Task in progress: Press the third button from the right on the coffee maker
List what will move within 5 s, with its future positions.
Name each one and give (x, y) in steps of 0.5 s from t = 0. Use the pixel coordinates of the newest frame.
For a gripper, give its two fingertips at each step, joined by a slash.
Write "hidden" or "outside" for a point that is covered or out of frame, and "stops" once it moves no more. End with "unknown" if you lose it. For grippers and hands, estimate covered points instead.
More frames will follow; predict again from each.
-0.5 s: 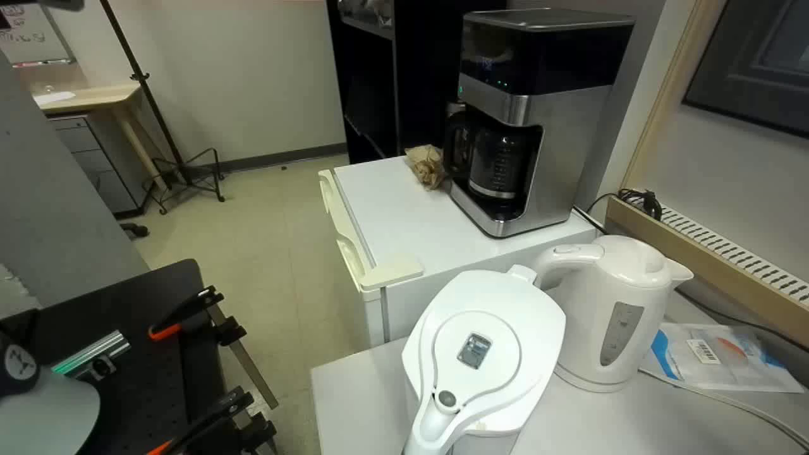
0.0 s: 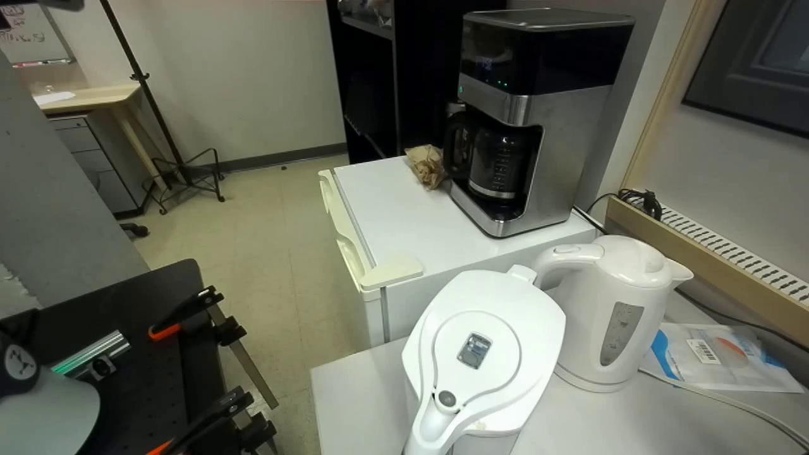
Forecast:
black robot gripper: outside outside outside (277, 82)/(279, 79) (330, 93)/(333, 90) (374, 108)/(378, 105) (410, 119)/(413, 117) (438, 115)/(442, 112) (460, 106)/(464, 104) (478, 100)/(482, 98) (485, 99)/(489, 96)

